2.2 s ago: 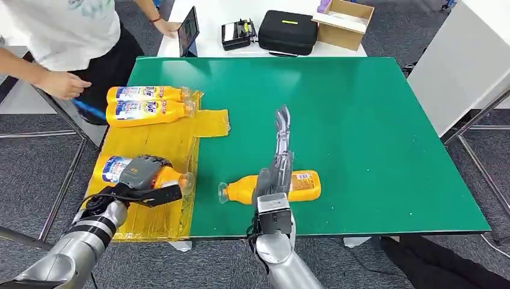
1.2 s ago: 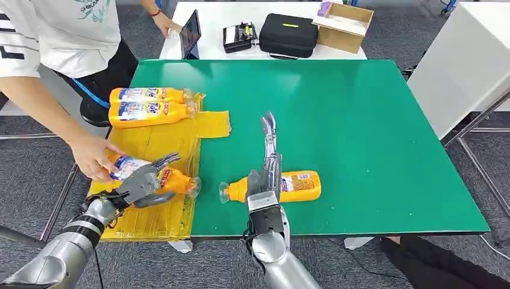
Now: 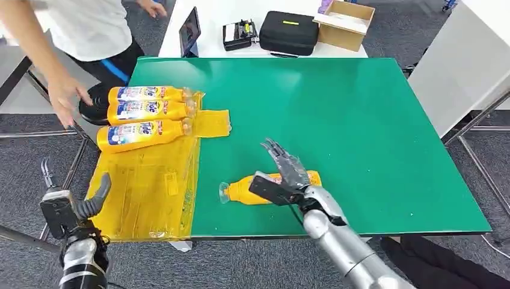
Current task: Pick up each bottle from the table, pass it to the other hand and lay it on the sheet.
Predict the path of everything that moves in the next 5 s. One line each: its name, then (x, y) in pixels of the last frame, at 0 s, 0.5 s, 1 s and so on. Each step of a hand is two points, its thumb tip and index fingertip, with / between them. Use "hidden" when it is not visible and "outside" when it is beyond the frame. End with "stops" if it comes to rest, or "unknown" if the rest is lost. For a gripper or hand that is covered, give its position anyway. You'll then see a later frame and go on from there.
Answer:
orange Tide bottle: (273, 188) (273, 188) (273, 188) (273, 188) (272, 184) (269, 179) (258, 160) (260, 164) (261, 167) (235, 181) (208, 196)
left robot hand: (107, 174)/(45, 160) (124, 174)/(69, 155) (141, 174)/(92, 150) (151, 175)/(107, 149) (153, 176)/(111, 150) (155, 177)/(114, 153) (160, 186)/(123, 160) (179, 196)/(157, 159) (198, 205)/(190, 158) (202, 211)/(195, 162) (206, 216)/(200, 167)
right robot hand: (269, 183)/(261, 144) (272, 192)/(263, 152) (275, 202)/(265, 160) (277, 204)/(262, 164) (277, 200)/(260, 168) (272, 195)/(261, 162) (253, 180)/(260, 143) (254, 185)/(268, 149) (254, 190)/(276, 154) (234, 206)/(249, 167) (214, 222)/(222, 180)

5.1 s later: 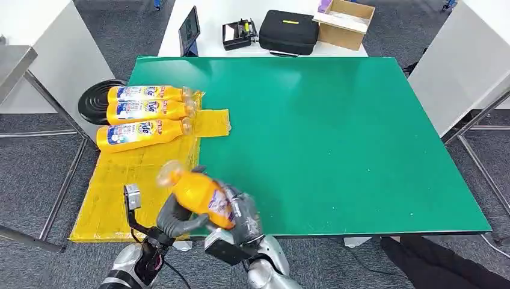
orange Tide bottle: (203, 199) (192, 201) (182, 201) (179, 194) (176, 182) (177, 172) (166, 169) (155, 147) (158, 147) (156, 157) (149, 158)
left robot hand: (206, 217)/(201, 168) (201, 214)/(196, 166) (197, 209)/(192, 166) (196, 198)/(187, 169) (191, 183)/(181, 157) (186, 168)/(175, 150) (174, 161)/(163, 147) (165, 157)/(155, 125) (170, 167)/(175, 132) (169, 177)/(185, 149) (164, 177)/(178, 150)
right robot hand: (210, 225)/(217, 183) (201, 227)/(205, 185) (193, 227)/(196, 185) (188, 220)/(195, 177) (186, 207)/(198, 162) (198, 189)/(214, 137) (229, 167)/(271, 120) (249, 158)/(302, 114) (264, 151)/(325, 112) (275, 147)/(342, 111) (280, 147)/(348, 113)
human hand on the left: outside outside outside outside (158, 37)/(163, 43) (157, 49)/(163, 53) (150, 50)/(155, 54) (135, 20)/(141, 24) (122, 16)/(128, 17) (120, 19)/(125, 19) (124, 25)/(131, 27)
human hand on the right: outside outside outside outside (180, 3)/(185, 3) (185, 4)/(190, 7) (184, 4)/(189, 7) (154, 8)/(162, 19) (129, 27)/(135, 40) (123, 35)/(126, 45) (118, 23)/(122, 31)

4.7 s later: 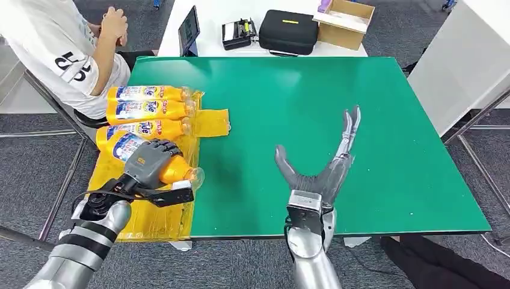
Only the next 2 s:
orange Tide bottle: (151, 159) (147, 158) (147, 160) (157, 169) (164, 175)
left robot hand: (165, 179)/(181, 152) (164, 176)/(176, 149) (166, 176)/(177, 150) (174, 183)/(184, 158) (180, 189)/(191, 162)
right robot hand: (278, 146)/(347, 112) (281, 148)/(349, 114) (282, 150)/(347, 117) (275, 153)/(335, 118) (266, 155)/(321, 118)
human hand on the left: (120, 16)/(126, 18) (127, 30)/(134, 33) (142, 39)/(150, 42) (158, 41)/(170, 40) (161, 44)/(176, 40)
human hand on the right: (123, 34)/(126, 42) (115, 16)/(119, 24) (110, 3)/(115, 8) outside outside

